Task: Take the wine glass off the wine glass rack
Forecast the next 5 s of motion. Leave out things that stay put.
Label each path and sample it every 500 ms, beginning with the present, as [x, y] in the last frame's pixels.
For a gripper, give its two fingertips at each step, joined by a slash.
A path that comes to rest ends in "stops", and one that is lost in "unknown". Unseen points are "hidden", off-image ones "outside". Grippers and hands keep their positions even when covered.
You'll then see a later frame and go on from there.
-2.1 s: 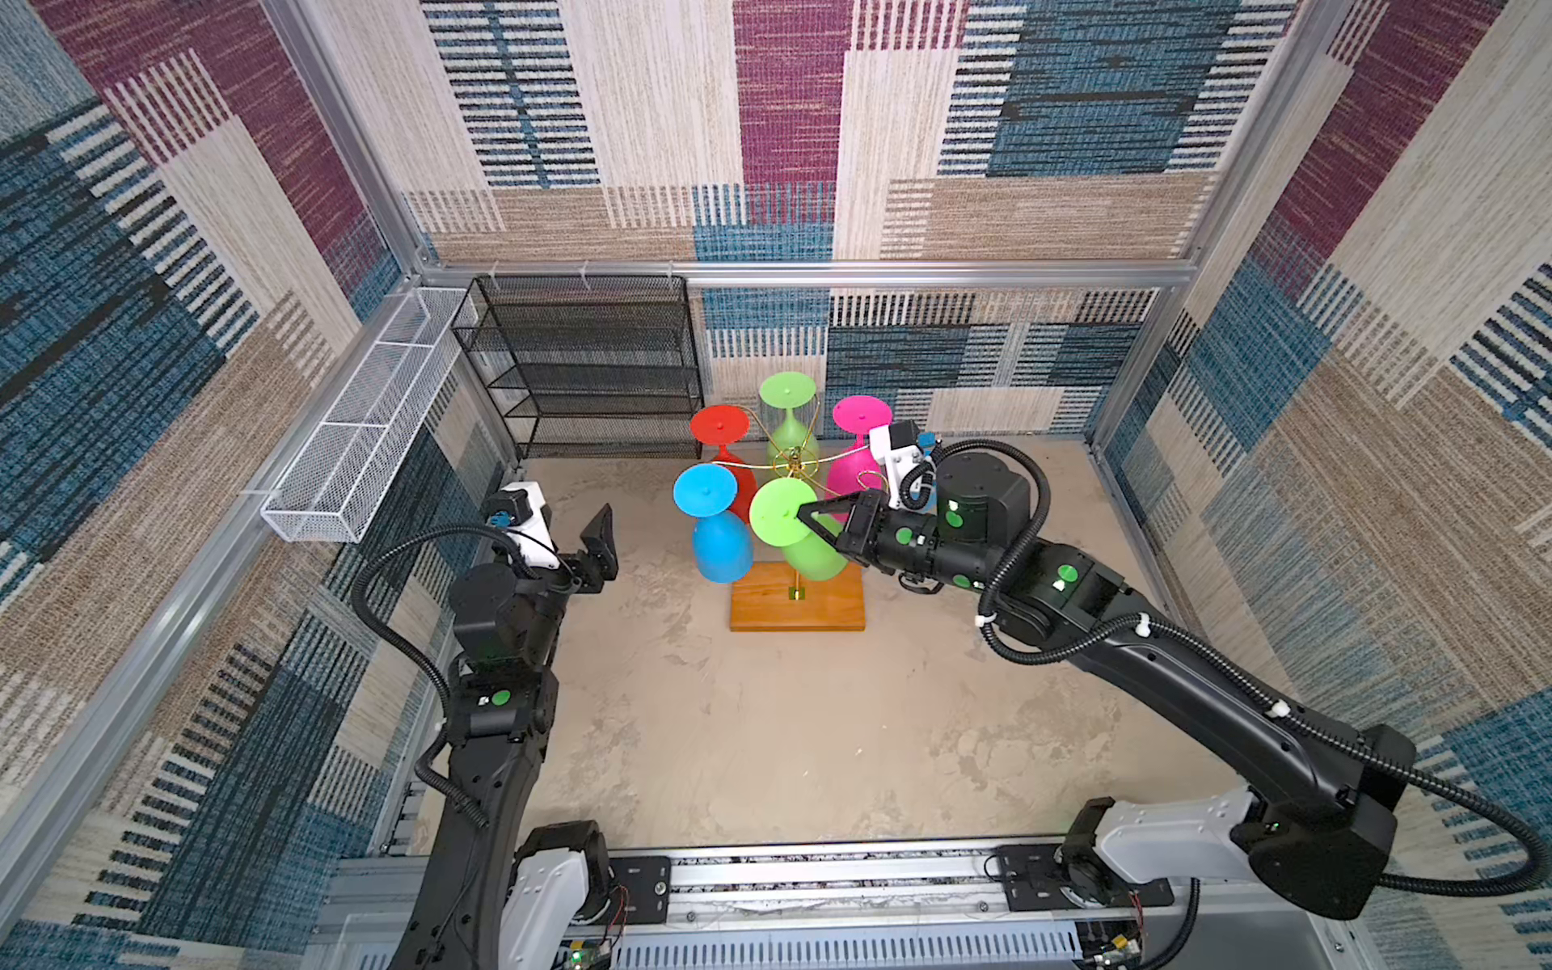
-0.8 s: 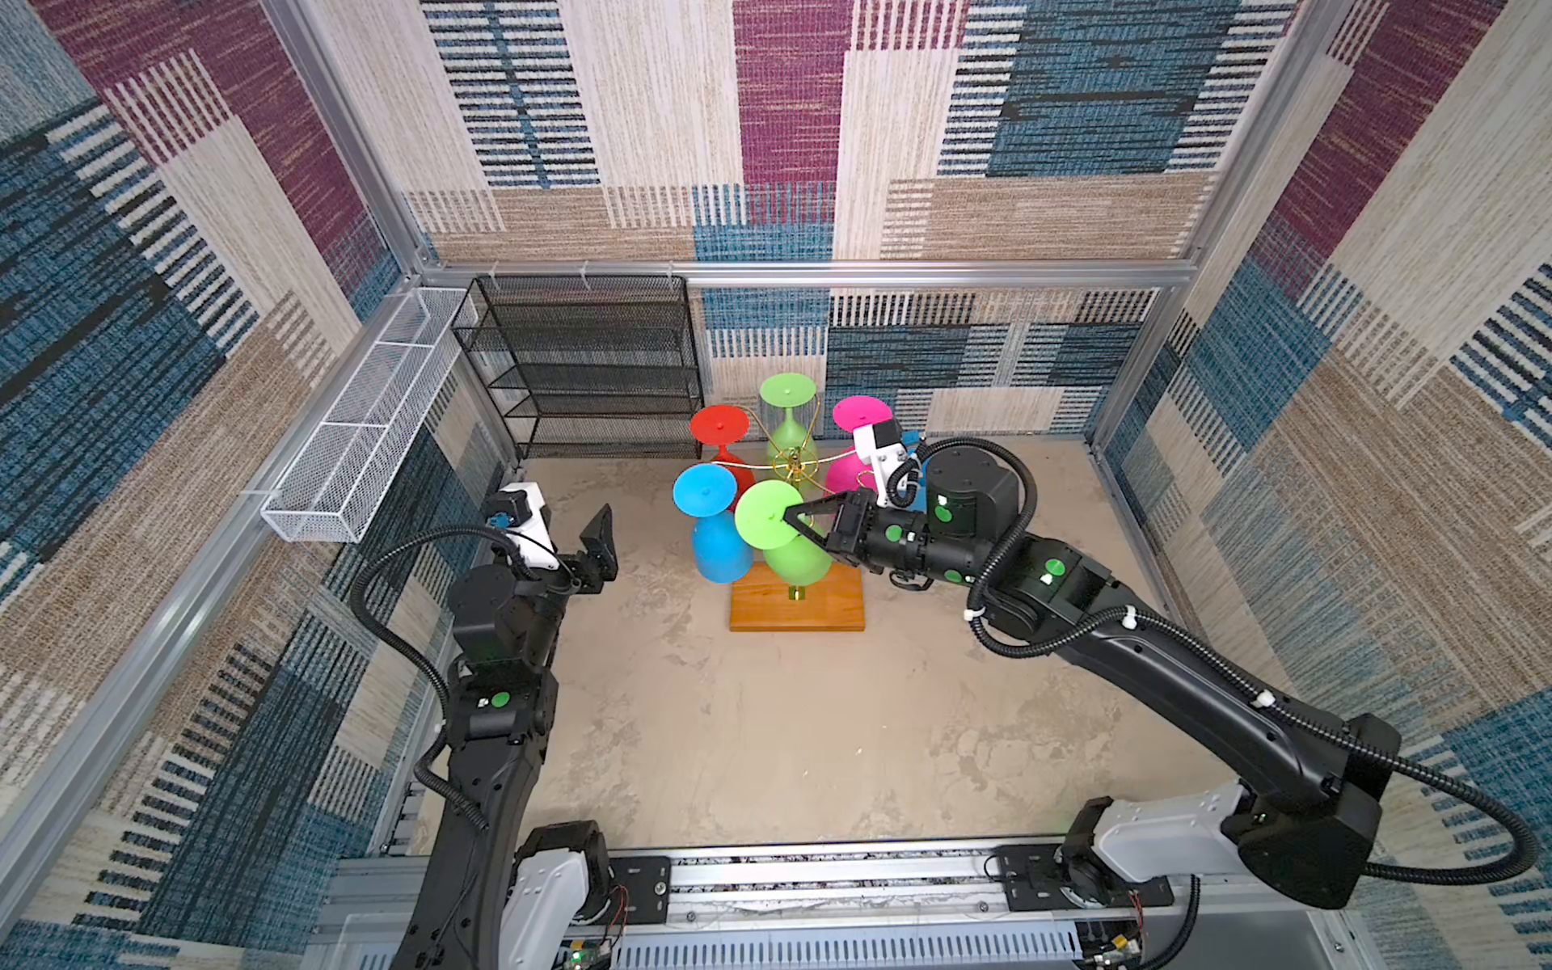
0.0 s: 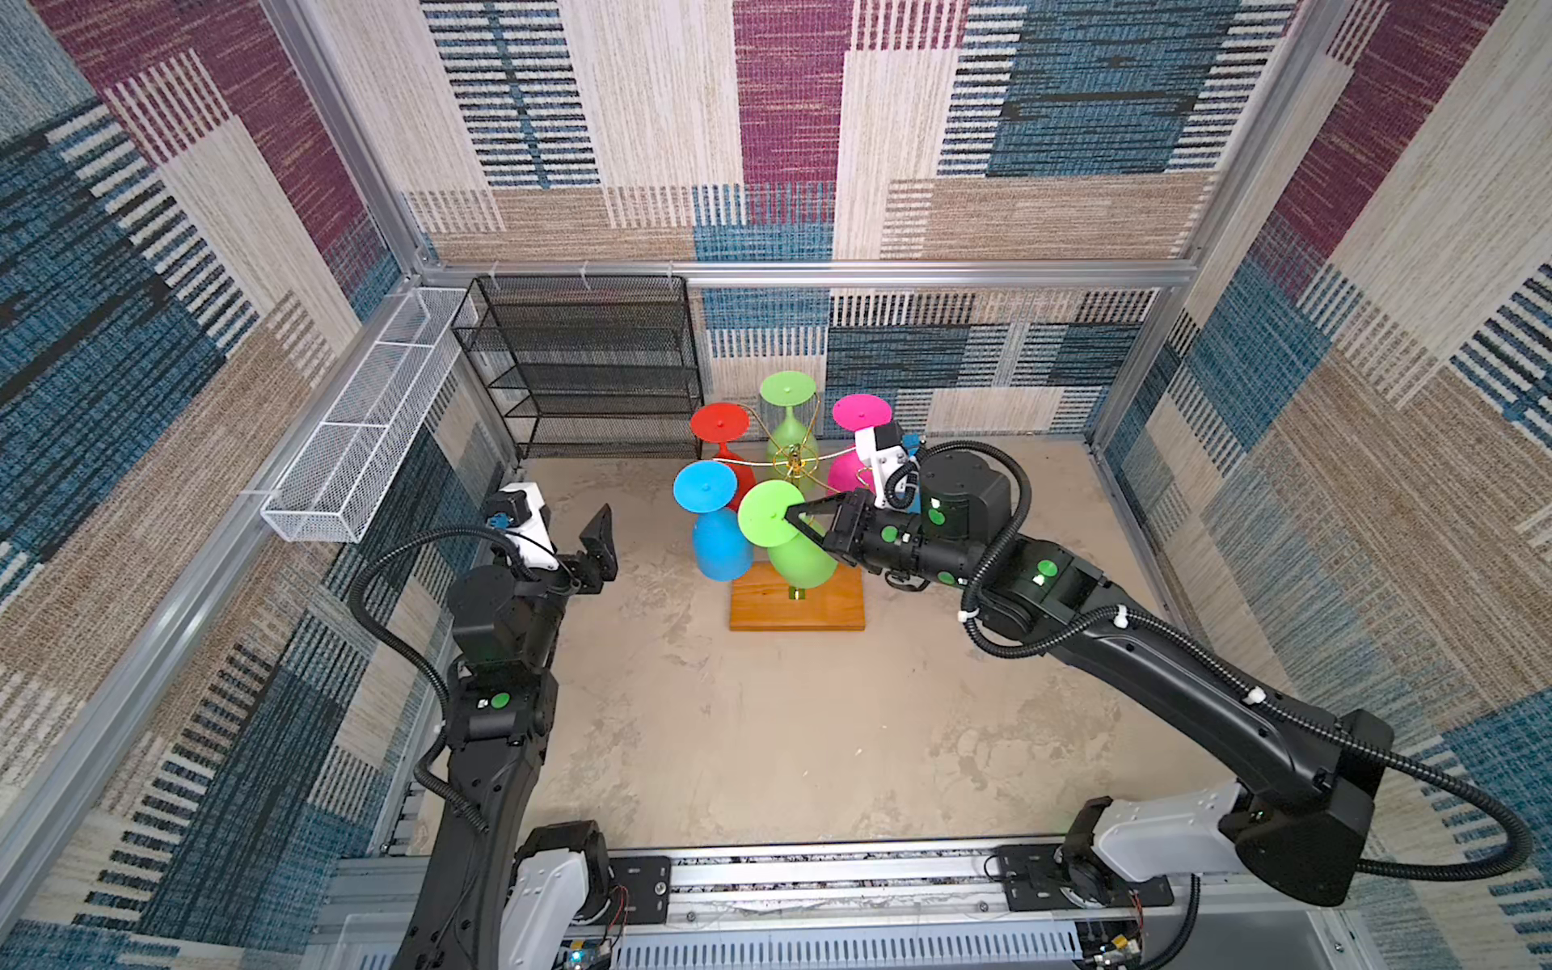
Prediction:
robot's right gripper: [789, 511]/[791, 512] [802, 502]/[804, 503] [808, 503]/[810, 504] [811, 489]/[813, 490] [804, 508]/[806, 509] [800, 506]/[802, 507] [799, 505]/[800, 506] [797, 511]/[799, 513] [803, 506]/[804, 508] [813, 504]/[814, 506] [822, 506]/[823, 509]

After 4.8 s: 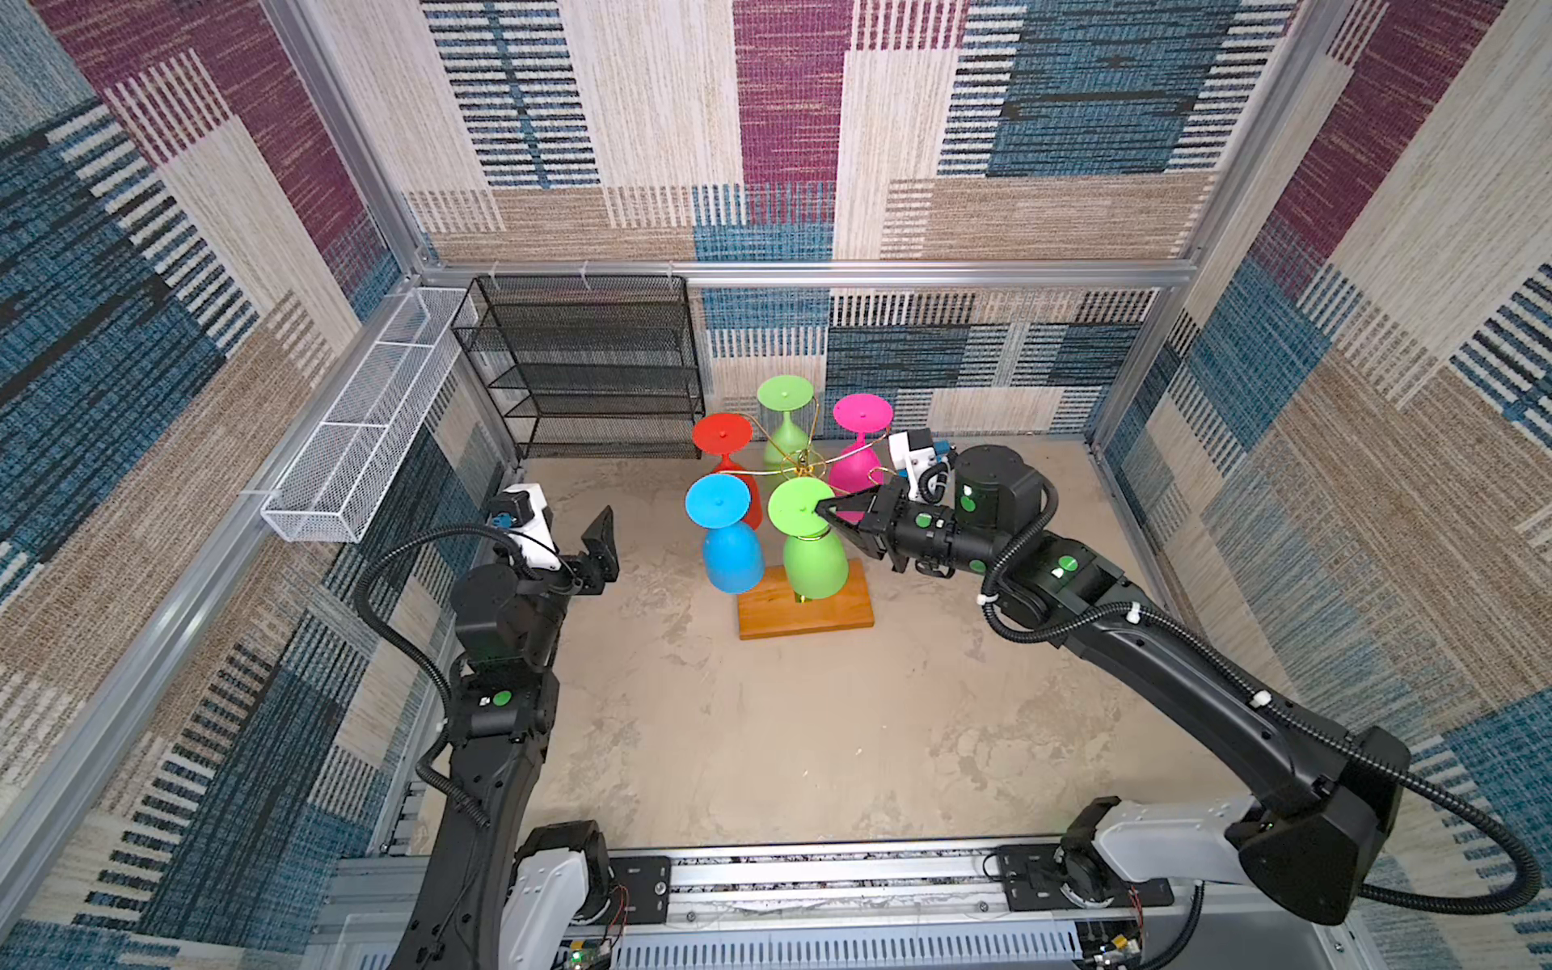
green wine glass: [810, 541] [822, 541] [834, 536] [850, 530] [894, 544] [947, 480] [940, 411] [880, 404] [848, 418] [831, 424] [812, 424]
robot's left gripper: [551, 512]/[608, 510] [551, 511]/[608, 510] [551, 511]/[608, 510] [551, 511]/[608, 510] [541, 511]/[601, 506] [576, 458]/[621, 466] [706, 448]/[725, 463] [783, 437]/[795, 454] [796, 428]/[806, 445] [812, 437]/[816, 445] [809, 431]/[810, 432]
robot's right gripper: [819, 505]/[821, 508] [834, 505]/[835, 508] [849, 504]/[850, 506] [867, 499]/[868, 502] [904, 525]/[905, 527] [969, 487]/[971, 489] [943, 409]/[946, 409] [880, 430]/[882, 428] [855, 442]/[857, 440] [840, 446]/[842, 445] [840, 449]/[850, 439]

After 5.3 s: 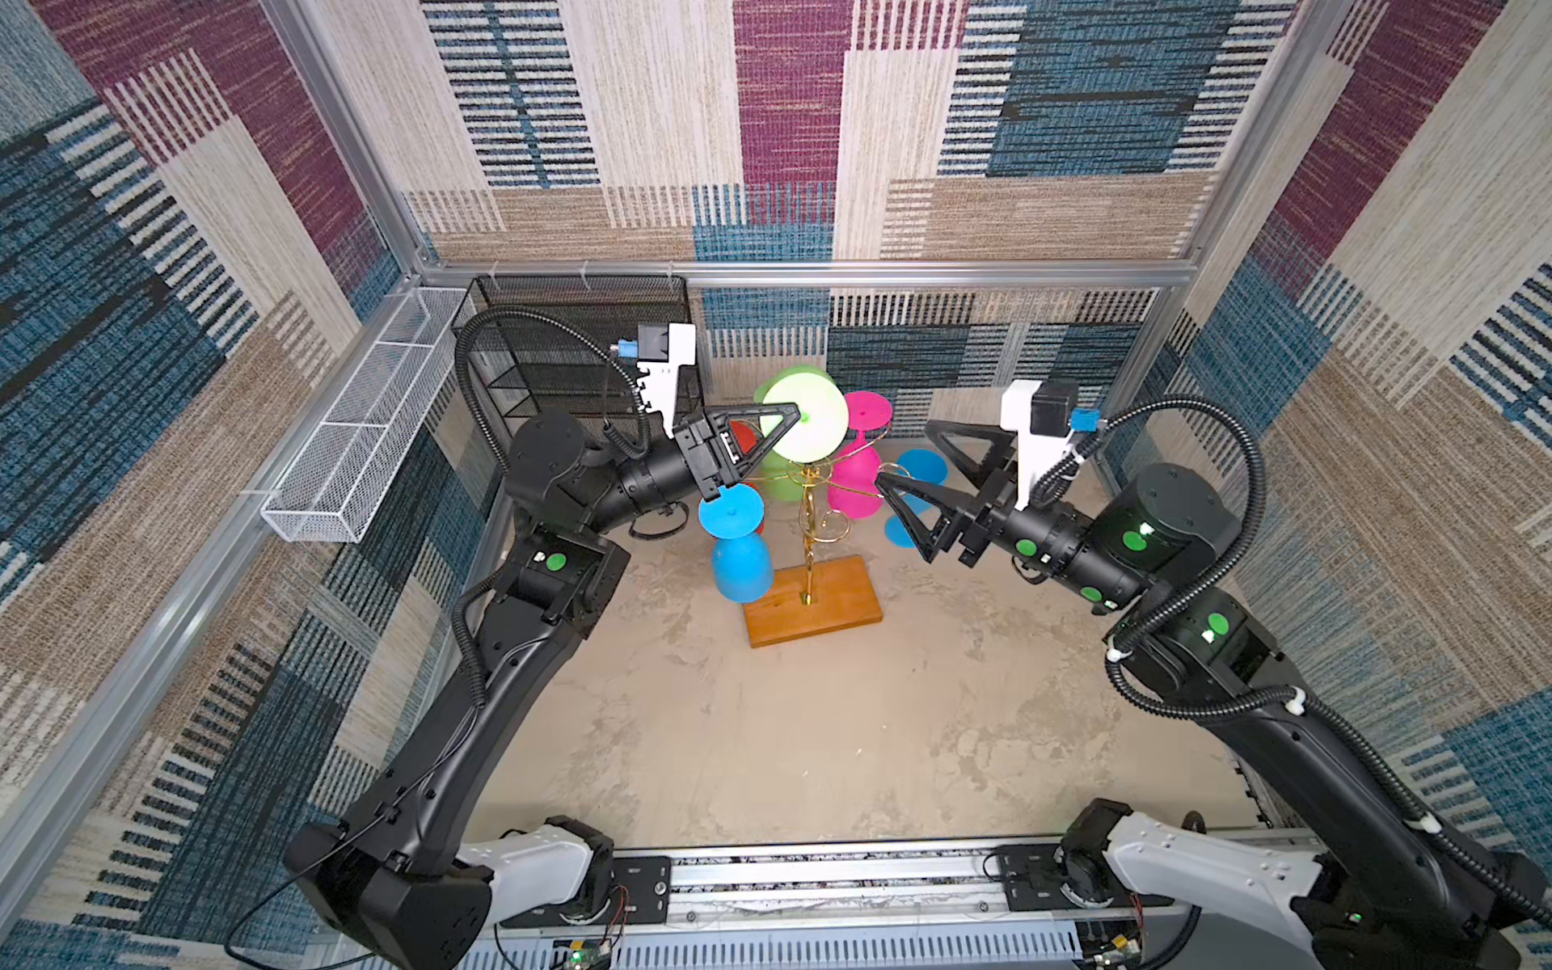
green wine glass: [798, 420] [805, 428] [812, 434] [814, 435] [827, 421] [865, 396] [871, 424] [869, 467] [859, 483] [852, 491] [855, 476]
robot's left gripper: [796, 410]/[797, 410] [798, 410]/[798, 410] [802, 417]/[802, 417] [799, 416]/[799, 416] [796, 409]/[795, 406] [763, 397]/[769, 404] [766, 388]/[792, 424] [785, 378]/[807, 418] [801, 389]/[817, 428] [815, 412]/[819, 427] [813, 420]/[814, 424]
robot's right gripper: [878, 475]/[925, 427] [833, 484]/[890, 414] [795, 463]/[849, 389] [784, 453]/[829, 388] [793, 457]/[828, 404] [819, 447]/[857, 396] [858, 481]/[897, 444] [842, 521]/[875, 487] [830, 532]/[861, 499] [823, 542]/[852, 509] [821, 545]/[858, 505]

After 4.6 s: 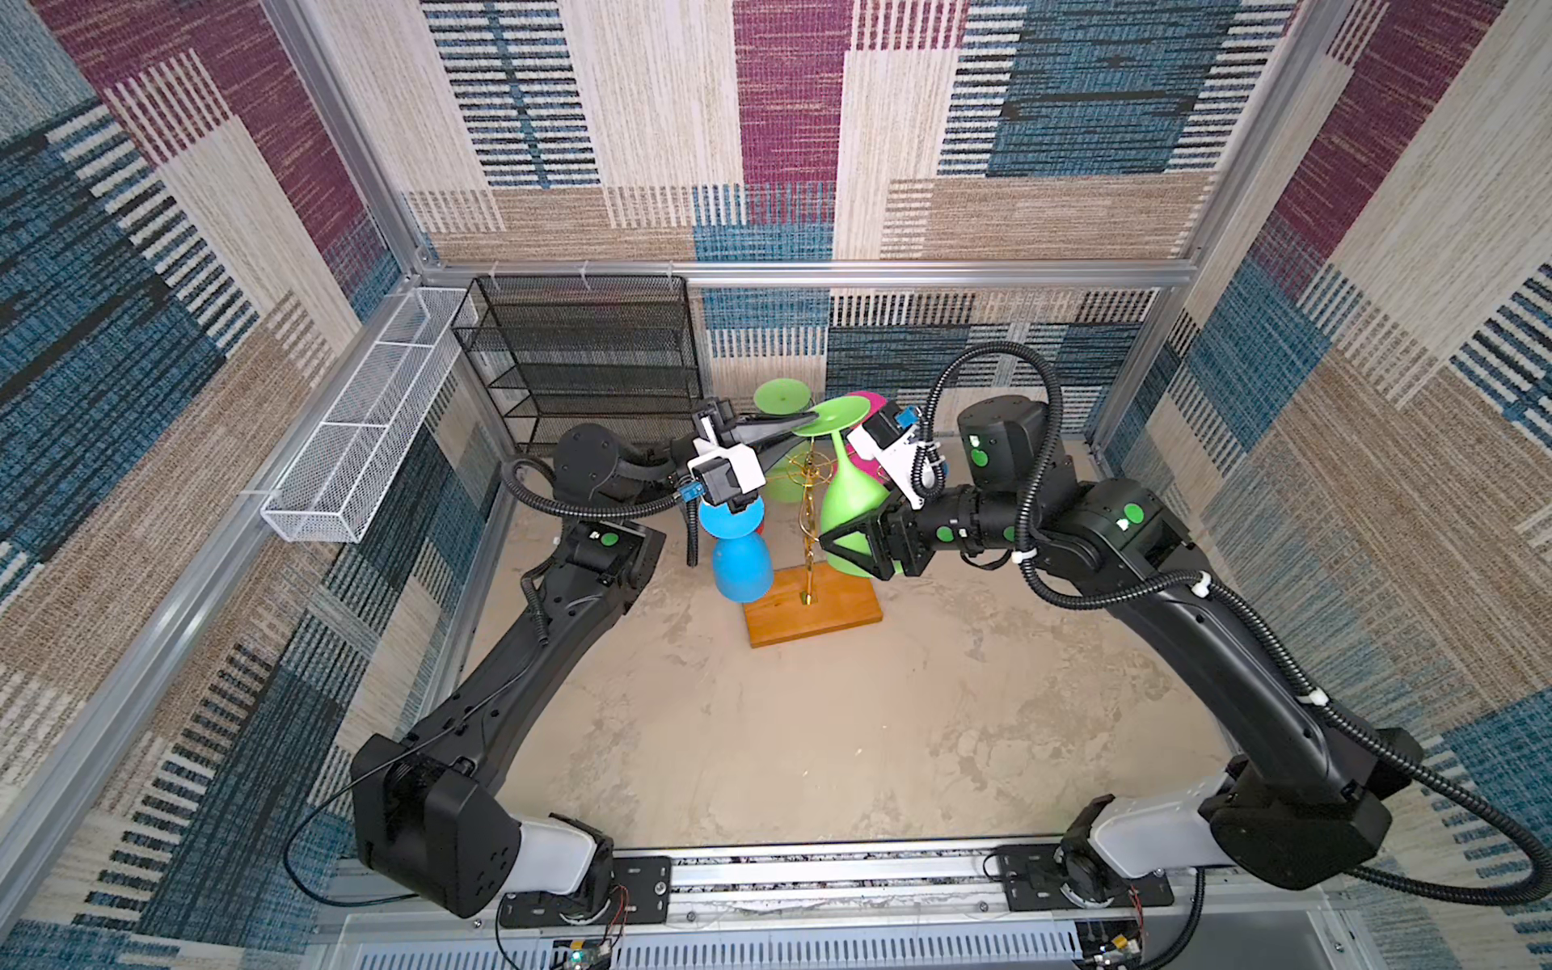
green wine glass: [851, 492] [857, 472] [855, 455] [832, 453] [831, 452] [908, 397] [1008, 405] [1027, 463] [1002, 494] [982, 501] [975, 507]
robot's left gripper: [816, 417]/[819, 426] [809, 418]/[811, 422] [751, 406]/[753, 408] [740, 429]/[742, 431] [740, 431]/[742, 432] [702, 422]/[742, 442] [570, 448]/[626, 448] [550, 513]/[602, 506] stops
robot's right gripper: [822, 542]/[851, 510] [822, 541]/[862, 495] [917, 477]/[955, 441] [914, 472]/[942, 451] [875, 445]/[880, 441] [925, 397]/[929, 396] [1063, 398]/[1067, 398] [1069, 475]/[1073, 475] [1032, 495]/[1036, 495] [1013, 494]/[1016, 494] [1008, 503]/[1012, 503]

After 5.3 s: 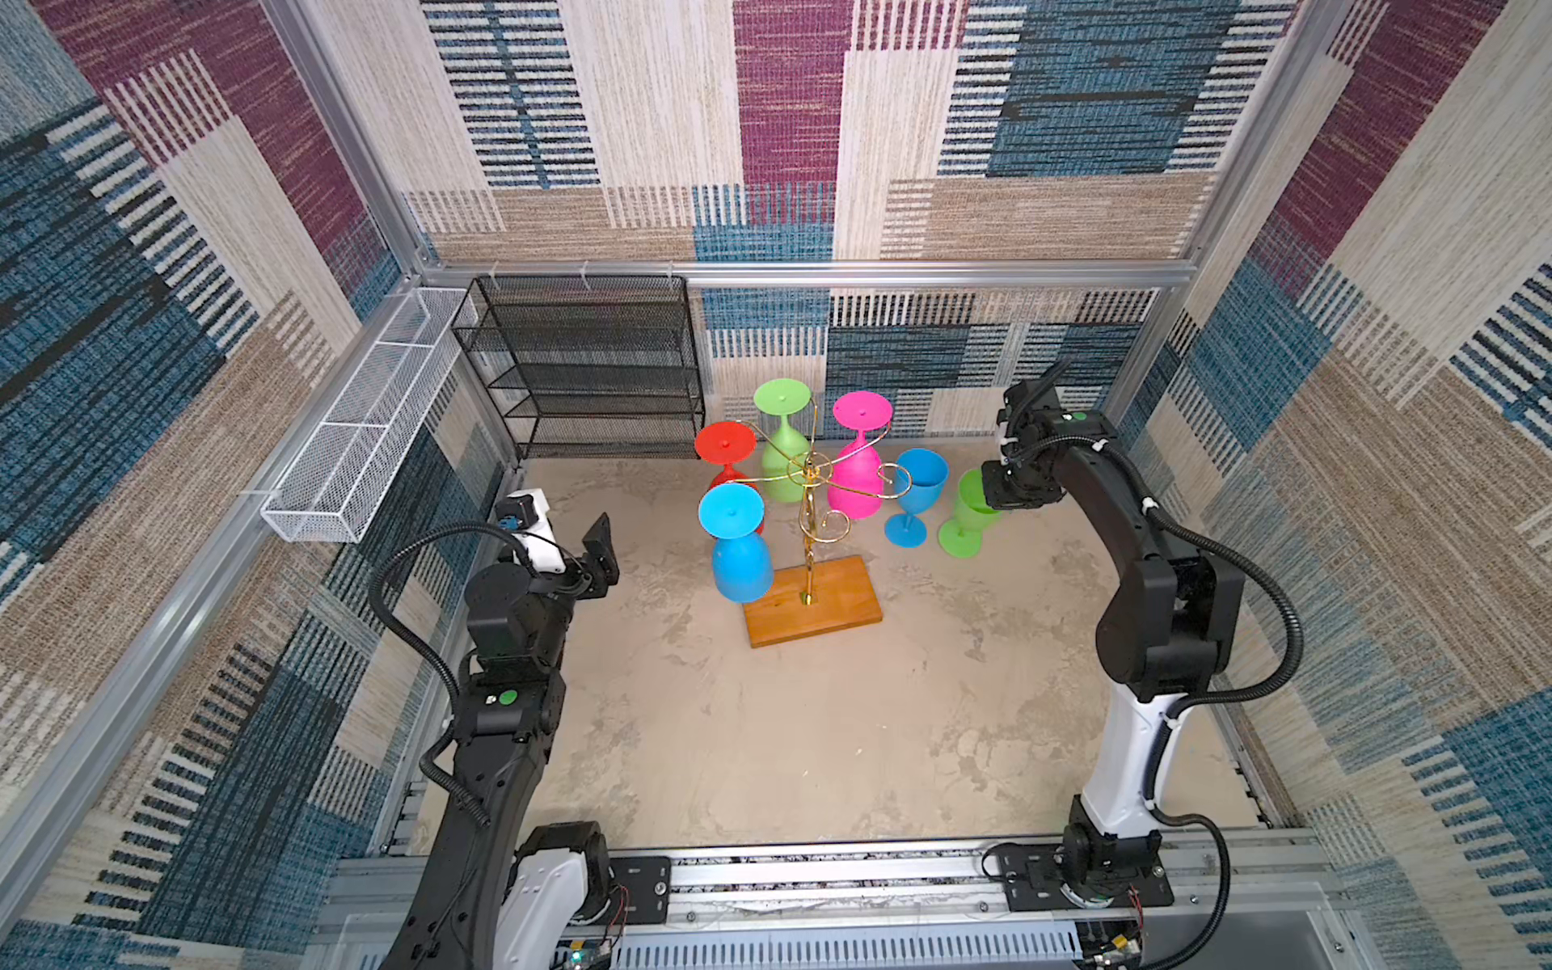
blue wine glass: [740, 543] [740, 543] [740, 543] [740, 543] [740, 543] [746, 541] [734, 533] [730, 523] [728, 515] [724, 504] [727, 500]
robot's left gripper: [549, 523]/[604, 517] [547, 524]/[601, 517] [593, 497]/[630, 493] [667, 513]/[681, 505] [704, 511]/[714, 504] [717, 512]/[721, 509] [715, 508]/[718, 506] [711, 508]/[712, 508] [703, 494]/[704, 494] stops
robot's right gripper: [1000, 501]/[1013, 500] [991, 462]/[1025, 462] [982, 429]/[1040, 426] [979, 429]/[1031, 419] [979, 430]/[1028, 420] stops

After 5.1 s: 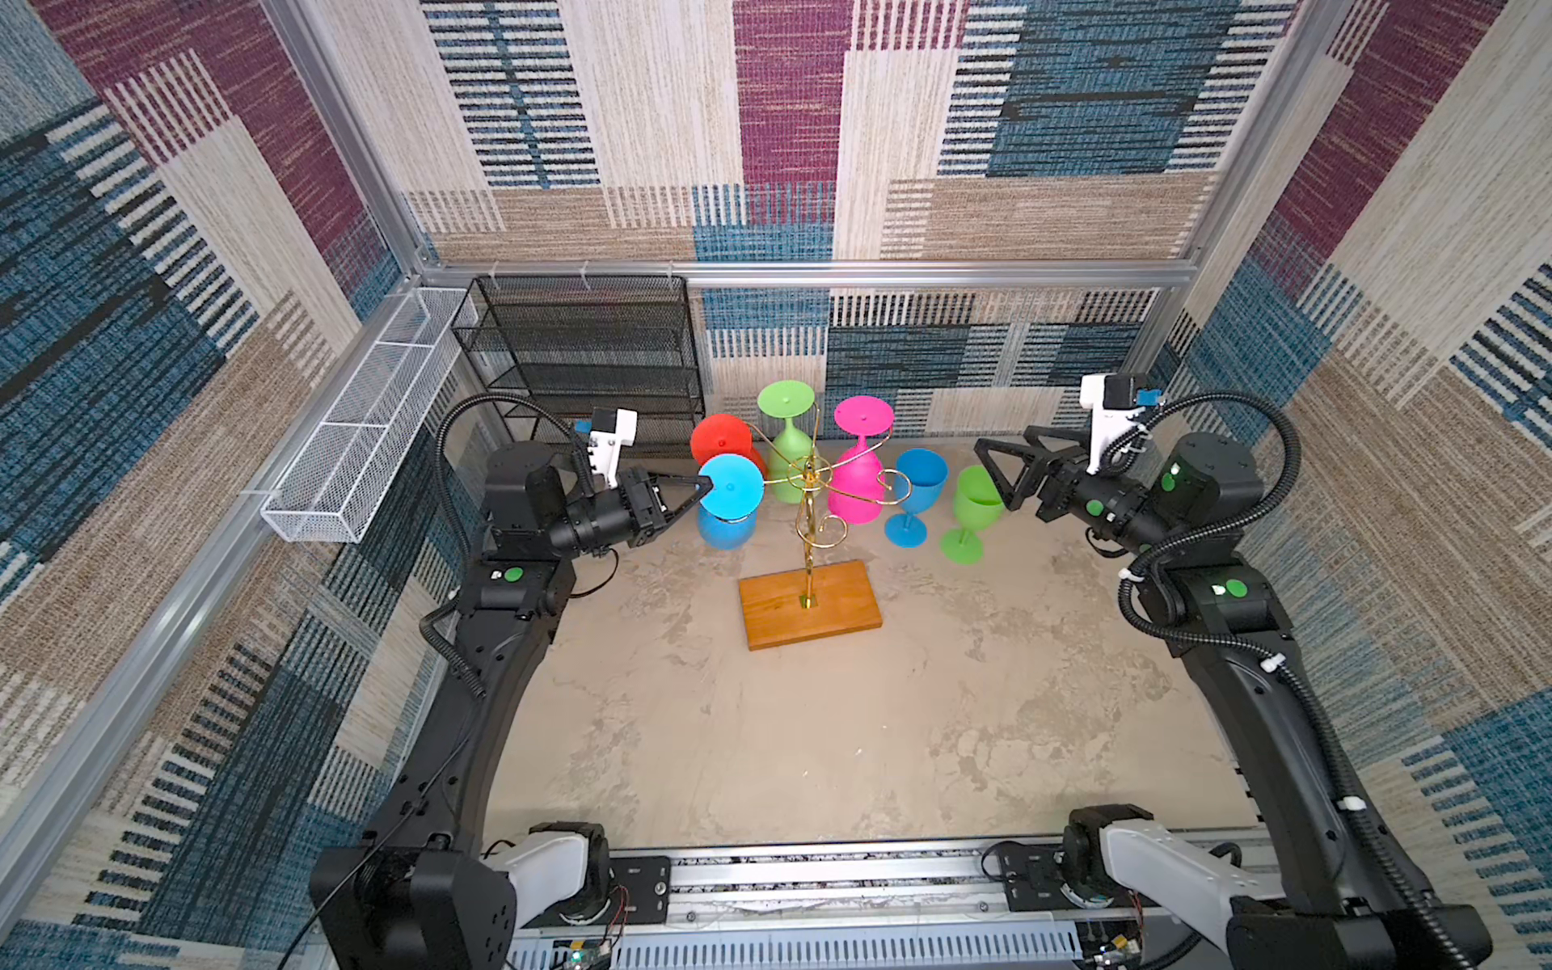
blue wine glass: [728, 500] [744, 497] [757, 517] [749, 536] [694, 547] [630, 502] [623, 435] [682, 413] [768, 419] [824, 423] [832, 424]
robot's left gripper: [710, 484]/[710, 483] [725, 481]/[726, 480] [737, 498]/[737, 497] [734, 518]/[735, 518] [681, 536]/[682, 536] [604, 493]/[605, 492] [581, 426]/[581, 426] [664, 410]/[664, 410] [754, 406]/[754, 405] [779, 400]/[779, 399] [786, 405]/[786, 404]
robot's right gripper: [979, 443]/[1026, 432] [980, 448]/[1026, 436] [979, 449]/[1025, 438] [981, 450]/[1028, 437] [983, 450]/[1031, 438] [986, 448]/[1037, 433] [983, 442]/[1036, 423] [949, 444]/[996, 401] [882, 474]/[923, 397] [835, 473]/[873, 395] [807, 468]/[845, 395]

